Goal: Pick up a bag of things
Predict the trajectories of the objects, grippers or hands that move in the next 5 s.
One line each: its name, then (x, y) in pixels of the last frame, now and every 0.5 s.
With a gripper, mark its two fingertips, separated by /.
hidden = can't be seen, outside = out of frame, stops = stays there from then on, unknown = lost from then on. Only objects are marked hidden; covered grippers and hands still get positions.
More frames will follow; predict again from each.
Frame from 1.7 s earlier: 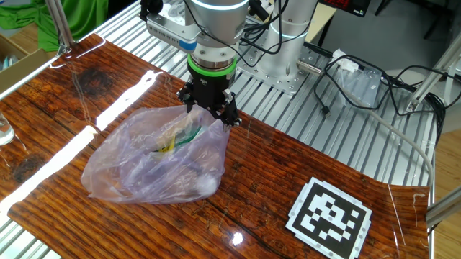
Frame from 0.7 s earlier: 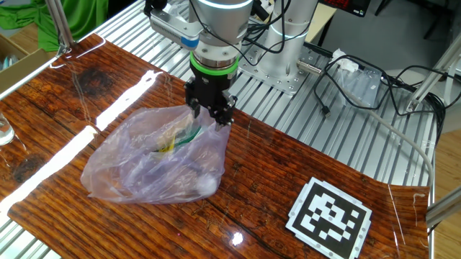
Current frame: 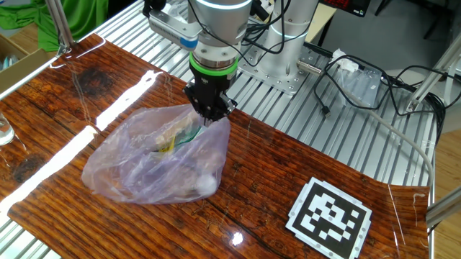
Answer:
gripper: (210, 124)/(206, 122) (208, 123)/(208, 123) (207, 123)/(207, 123) (200, 125)/(200, 125) (194, 128)/(194, 128) (193, 129)/(193, 129) (198, 132)/(189, 127) (203, 145)/(173, 127) (204, 155)/(170, 134) (210, 164)/(177, 141) (209, 169)/(175, 146)

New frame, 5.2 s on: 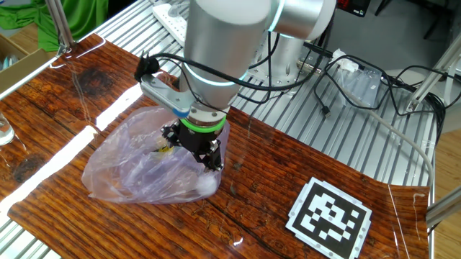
gripper: (208, 169)/(174, 146) (203, 167)/(168, 145) (197, 165)/(163, 143) (195, 163)/(160, 143) (190, 160)/(155, 140) (186, 155)/(151, 138) (186, 157)/(153, 139) (186, 158)/(153, 142) (183, 157)/(156, 144) (173, 154)/(164, 150) (173, 154)/(164, 149)

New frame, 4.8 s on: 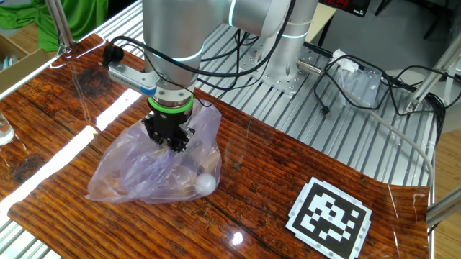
translucent purple plastic bag of items: (162, 158) (161, 157) (161, 156) (161, 155) (162, 154) (163, 153) (165, 157) (168, 161) stops
gripper: (174, 154)/(164, 149) (173, 151)/(164, 147) (173, 148)/(164, 143) (174, 144)/(165, 140) (176, 139)/(166, 134) (177, 134)/(168, 130) (180, 128)/(171, 124) (176, 122)/(176, 122) (177, 122)/(177, 122) (181, 131)/(180, 130) (191, 141)/(179, 133)

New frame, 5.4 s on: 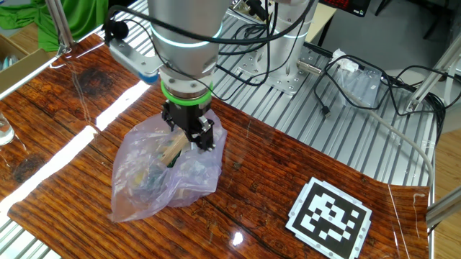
gripper: (200, 149)/(180, 134) (206, 160)/(175, 136) (208, 165)/(177, 140) (208, 168)/(177, 144) (207, 166)/(175, 144) (204, 166)/(171, 145) (200, 163)/(172, 147) (192, 161)/(179, 154) (186, 158)/(186, 158) (185, 155)/(185, 155) (185, 150)/(185, 150)

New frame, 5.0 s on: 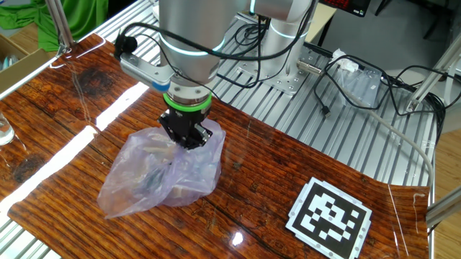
translucent purple plastic bag of items: (164, 169) (165, 167) (166, 165) (167, 163) (166, 160) (165, 156) (165, 153) (165, 149) (164, 145) (163, 140) (163, 132)
gripper: (185, 150)/(185, 150) (184, 142)/(184, 142) (185, 136)/(185, 136) (186, 130)/(186, 130) (185, 122)/(185, 122) (184, 116)/(184, 116) (183, 109)/(183, 109) (184, 103)/(184, 103) (185, 96)/(185, 96) (183, 90)/(183, 90) (183, 82)/(183, 82)

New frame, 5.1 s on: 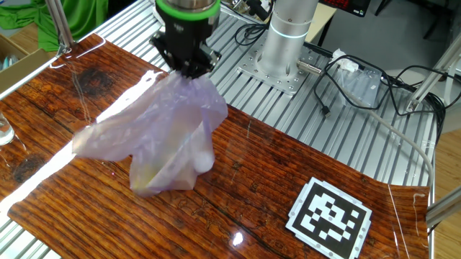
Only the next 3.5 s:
translucent purple plastic bag of items: (163, 131) (169, 125) (175, 119) (179, 110) (181, 107) (183, 104) stops
gripper: (184, 80)/(184, 80) (189, 73)/(189, 73) (193, 64)/(193, 64) (199, 57)/(199, 57) (200, 54)/(200, 54) (202, 51)/(202, 51) stops

